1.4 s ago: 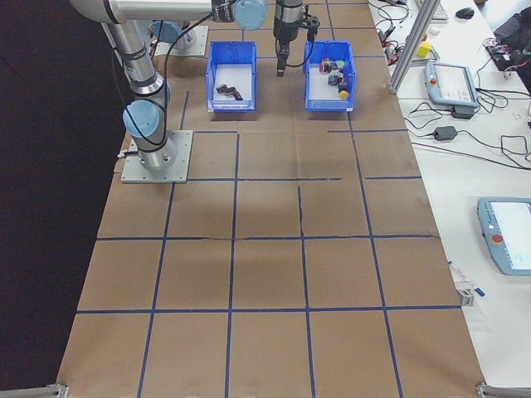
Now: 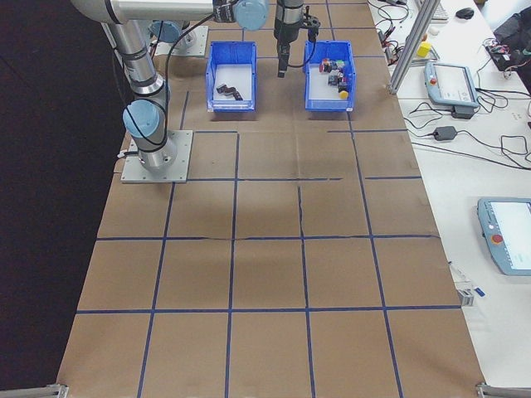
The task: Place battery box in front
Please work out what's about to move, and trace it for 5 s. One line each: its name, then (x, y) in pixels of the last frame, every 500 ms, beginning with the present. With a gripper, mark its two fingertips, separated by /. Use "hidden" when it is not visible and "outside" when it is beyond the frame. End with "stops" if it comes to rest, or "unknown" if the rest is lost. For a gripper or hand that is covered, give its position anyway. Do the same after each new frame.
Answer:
blue bin with coloured buttons: (329, 75) (329, 75) (329, 75) (329, 75) (329, 75) (329, 75) (329, 75) (330, 74) (333, 72) (337, 72) (347, 83)
robot's left gripper: outside outside outside outside/(230, 3) (200, 15)/(221, 19) (198, 35)/(219, 38) (199, 48)/(219, 49) (201, 53)/(221, 53) (205, 60)/(222, 60) (210, 68)/(216, 68) (212, 69)/(212, 69)
robot's right gripper: (281, 60)/(280, 77) (284, 64)/(289, 81) (296, 69)/(311, 83) (308, 55)/(328, 63) (307, 44)/(328, 48) (298, 46)/(319, 48) (296, 61)/(315, 62) (302, 67)/(310, 67) (306, 66)/(308, 66) (312, 60)/(313, 60) (321, 66)/(323, 65)

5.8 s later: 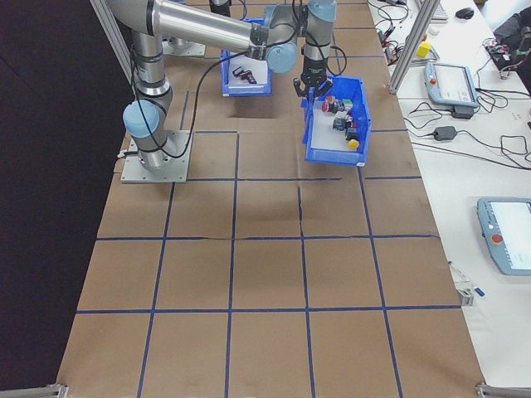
blue bin with dark batteries: (246, 58) (273, 54) (299, 51) (320, 57) (334, 74) (333, 76) (333, 79) stops
blue bin with coloured buttons: (337, 121) (326, 127) (315, 133) (307, 138) (302, 139) (292, 135) (281, 132) (271, 125) (260, 106) (253, 94) (249, 88)
robot's left gripper: (222, 55)/(222, 55) (243, 39)/(243, 39) (272, 35)/(272, 35) (297, 48)/(297, 48) (310, 64)/(311, 64) (309, 69)/(316, 69) (303, 69)/(319, 68) (302, 61)/(318, 59) (291, 36)/(310, 36) outside/(297, 5) outside
robot's right gripper: (314, 99)/(316, 99) (296, 113)/(299, 113) (285, 121)/(287, 121) (280, 123)/(282, 123) (278, 124)/(280, 124) (264, 124)/(266, 125) (253, 122)/(256, 122) (246, 110)/(248, 111) (237, 91)/(240, 91) (229, 79)/(232, 79) (227, 76)/(230, 76)

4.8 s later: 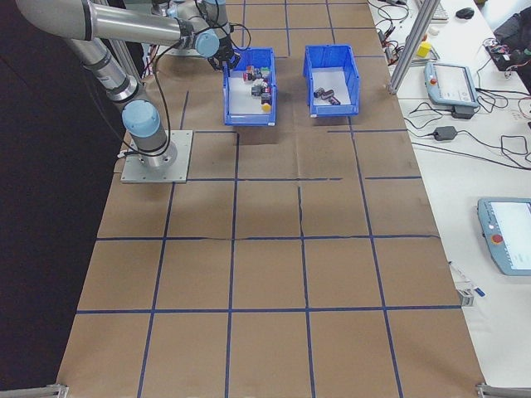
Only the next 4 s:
robot's right gripper: (227, 76)/(230, 76) (227, 78)/(231, 78) (219, 75)/(239, 75) (220, 72)/(240, 73) (229, 58)/(251, 60) (256, 66)/(276, 73) (273, 69)/(285, 83) (291, 62)/(292, 79) (294, 61)/(294, 79)

